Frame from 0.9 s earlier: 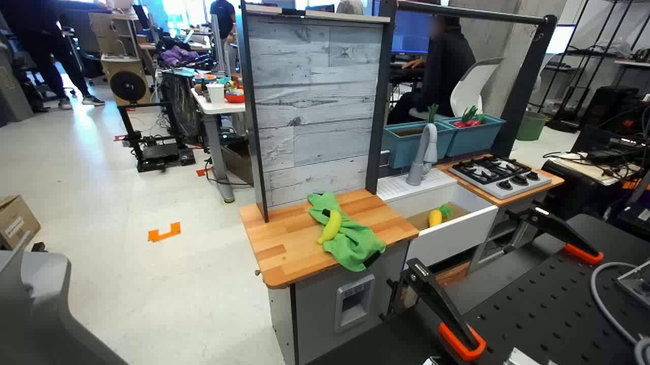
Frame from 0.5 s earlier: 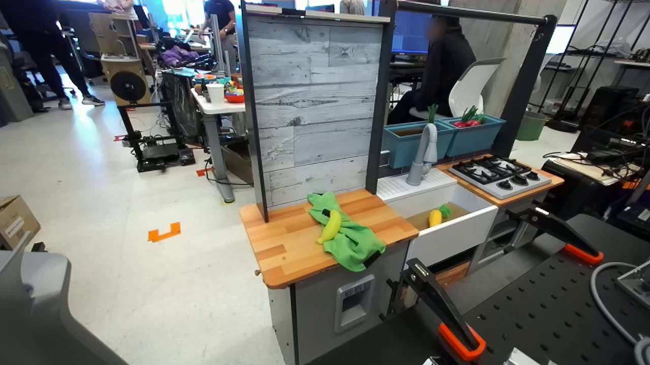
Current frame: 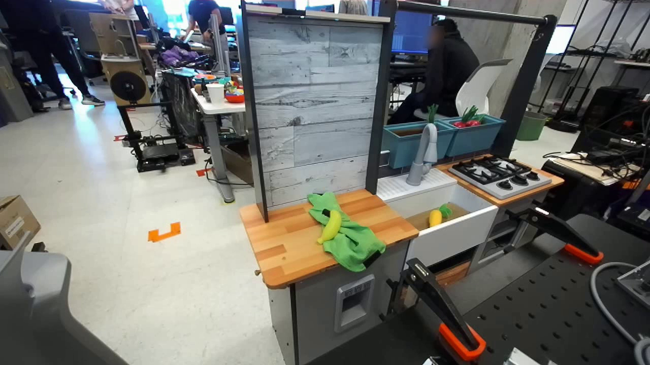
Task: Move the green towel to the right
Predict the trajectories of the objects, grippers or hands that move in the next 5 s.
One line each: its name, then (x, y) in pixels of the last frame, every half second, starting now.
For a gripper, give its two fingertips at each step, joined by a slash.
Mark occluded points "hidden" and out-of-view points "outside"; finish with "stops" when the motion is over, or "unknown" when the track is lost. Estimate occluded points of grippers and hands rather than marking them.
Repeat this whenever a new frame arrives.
gripper: outside outside (438, 34)/(386, 31) (427, 97)/(381, 95) (417, 130)/(375, 124) (403, 163)/(365, 155) (386, 191)/(352, 181) (372, 212)/(340, 201) (356, 227)/(323, 218) stops

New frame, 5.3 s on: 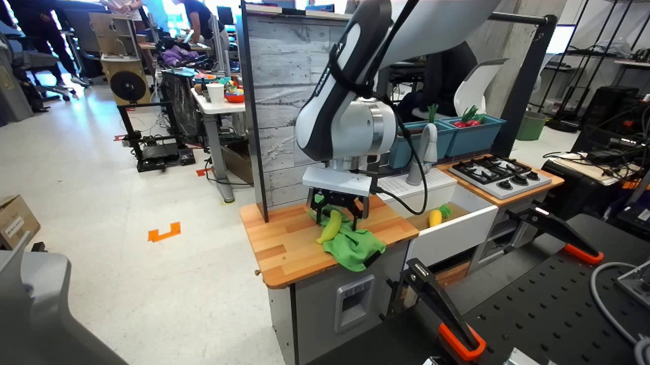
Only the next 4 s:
green towel: (347, 235) (348, 235) (352, 235) (357, 233) (361, 232) (364, 232) (368, 235) (374, 239) (377, 241)
yellow toy banana: (331, 226) (331, 226) (335, 223) (342, 219) (348, 217) (351, 216) (355, 219) (361, 224) (365, 227)
gripper: (354, 229)/(321, 224) (354, 227)/(322, 221) (362, 221)/(331, 215) (373, 219)/(343, 212) (381, 219)/(352, 210) (384, 221)/(356, 211) (387, 224)/(358, 213) (393, 226)/(362, 215) (395, 225)/(364, 214)

